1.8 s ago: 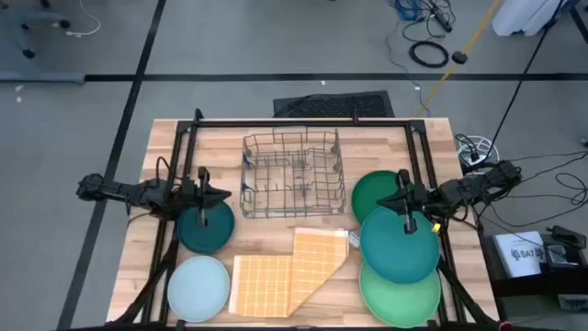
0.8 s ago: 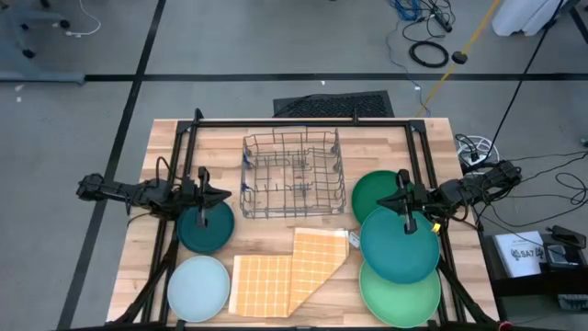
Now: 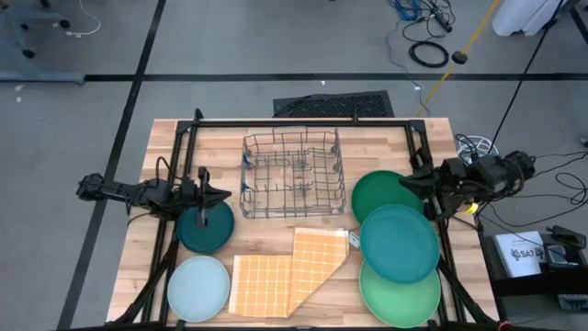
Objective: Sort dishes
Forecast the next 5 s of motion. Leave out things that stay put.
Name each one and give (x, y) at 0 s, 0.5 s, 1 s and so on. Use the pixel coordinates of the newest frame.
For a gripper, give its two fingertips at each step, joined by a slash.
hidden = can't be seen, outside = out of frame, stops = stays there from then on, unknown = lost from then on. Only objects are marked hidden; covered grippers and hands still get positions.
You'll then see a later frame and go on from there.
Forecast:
large teal plate: (400, 245) (400, 245) (400, 245) (400, 245) (400, 245) (400, 245) (399, 244) (396, 244) (388, 246) (365, 241) (315, 221)
robot's left gripper: (231, 195)/(231, 195) (231, 194)/(231, 194) (228, 192)/(228, 192) (218, 186)/(218, 186) (212, 182)/(212, 182) (211, 182)/(211, 182) (212, 182)/(212, 182) (213, 181)/(213, 181) (212, 177)/(213, 177) (212, 177)/(212, 177) (207, 174)/(207, 174)
robot's right gripper: (398, 183)/(398, 183) (389, 185)/(389, 185) (357, 225)/(357, 223) (354, 220)/(354, 207) (379, 217)/(378, 205) (383, 213)/(380, 201) (377, 216)/(373, 207) (375, 213)/(375, 212) (374, 209)/(374, 209) (363, 199)/(363, 199) (314, 178)/(314, 178)

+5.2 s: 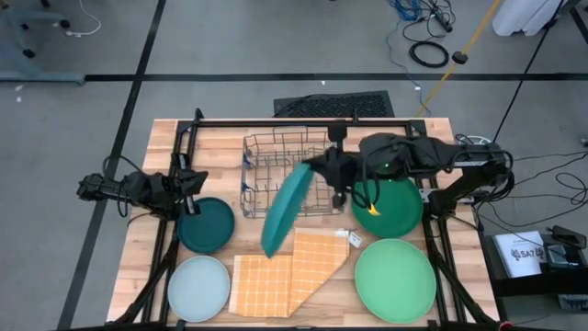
large teal plate: (287, 210) (270, 173) (270, 162) (264, 170) (263, 159) (261, 139) (264, 135) (267, 131) (265, 134) (262, 136) (262, 144)
robot's left gripper: (207, 174)/(207, 174) (212, 173)/(213, 178) (213, 170)/(215, 178) (221, 165)/(224, 173) (229, 153)/(233, 162) (222, 133)/(228, 141) (233, 131)/(241, 141) (234, 130)/(243, 140) (233, 126)/(234, 128) (238, 127)/(239, 128) (251, 141)/(251, 142)
robot's right gripper: (300, 161)/(300, 161) (284, 128)/(284, 128) (283, 119)/(283, 119) (275, 128)/(275, 128) (276, 120)/(276, 120) (292, 105)/(292, 105) (299, 111)/(299, 111) (299, 112)/(299, 112) (297, 117)/(297, 117) (288, 141)/(292, 132) (287, 167)/(289, 157)

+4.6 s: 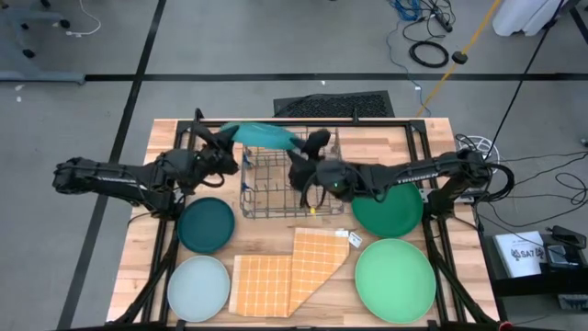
large teal plate: (262, 136) (262, 146) (263, 157) (261, 163) (256, 163) (258, 170) (259, 170) (256, 169) (254, 169) (249, 167) (248, 162)
robot's left gripper: (241, 128)/(241, 129) (253, 145)/(254, 146) (256, 154)/(256, 154) (254, 151)/(255, 153) (253, 149)/(254, 152) (252, 146)/(254, 153) (250, 144)/(254, 152) (245, 140)/(249, 147) (244, 139)/(248, 146) (243, 135)/(247, 142) (242, 134)/(247, 142)
robot's right gripper: (287, 150)/(291, 140) (291, 158)/(293, 150) (286, 150)/(286, 150) (268, 159)/(268, 159) (267, 160)/(267, 160) (266, 165)/(266, 165) (265, 165)/(265, 165) (265, 159)/(265, 159) (259, 156)/(259, 156) stops

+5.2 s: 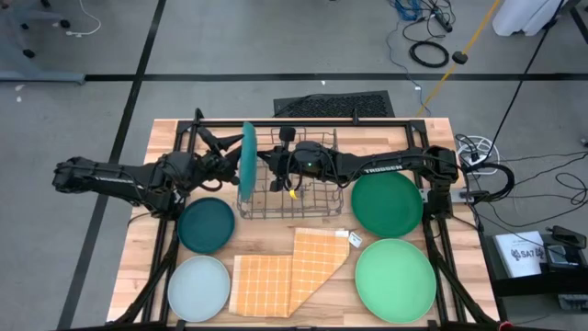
large teal plate: (248, 161) (249, 160) (247, 161) (241, 161) (236, 162) (238, 165) (240, 168) (243, 170) (248, 171) (254, 173) (253, 174)
robot's left gripper: (245, 136)/(249, 144) (255, 135)/(258, 143) (257, 135)/(260, 140) (257, 136)/(258, 137) (262, 140)/(262, 140) (261, 140)/(262, 142) (262, 141)/(264, 145) (262, 147)/(264, 152) (262, 141)/(264, 146) (269, 144)/(271, 148) (263, 142)/(265, 147)

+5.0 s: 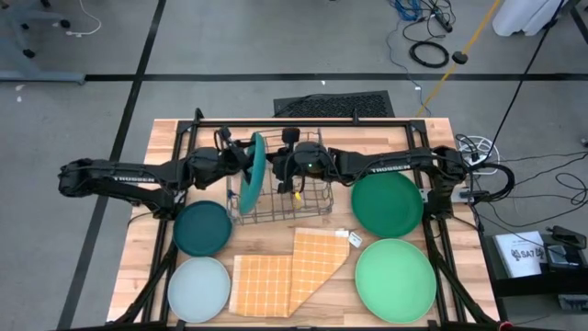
robot's left gripper: (263, 142)/(265, 147) (256, 141)/(259, 146) (251, 136)/(254, 140) (245, 134)/(249, 138) (247, 138)/(250, 143) (241, 141)/(244, 145) (233, 144)/(235, 148) (230, 151)/(233, 155) (231, 152)/(234, 156) stops
robot's right gripper: (262, 156)/(262, 156) (257, 155)/(257, 155) (257, 148)/(257, 148) (254, 145)/(254, 145) (257, 153)/(257, 153) (261, 159)/(261, 155) (270, 159)/(270, 152) (300, 163)/(300, 156) (336, 180)/(338, 173) (354, 210)/(358, 203) (355, 224)/(363, 215)

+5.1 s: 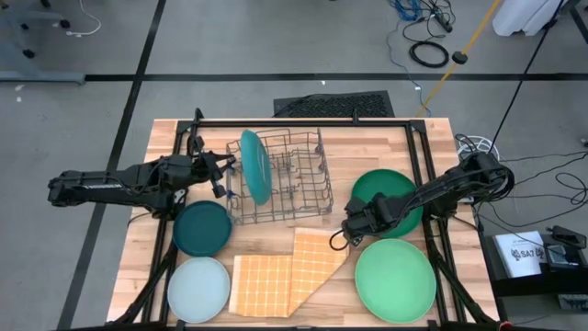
dark green plate: (387, 203) (388, 200) (374, 176) (359, 151) (317, 160) (277, 179) (273, 198) (271, 204) (269, 206) (267, 209) (264, 204)
robot's left gripper: (234, 155)/(236, 160) (234, 155)/(236, 160) (234, 155)/(236, 160) (235, 154)/(239, 165) (211, 126)/(218, 140) (209, 147)/(211, 163) (225, 172)/(222, 187) (235, 188)/(228, 203) (237, 198)/(230, 211) (228, 214)/(227, 215) (227, 213)/(226, 214)
robot's right gripper: (355, 225)/(362, 216) (362, 222)/(367, 217) (356, 216)/(356, 216) (342, 181)/(342, 181) (302, 184)/(302, 184) (298, 216)/(298, 216) (301, 229)/(301, 229) (301, 233)/(301, 233) (298, 232)/(298, 232) (295, 231)/(294, 229) (296, 216)/(291, 198)

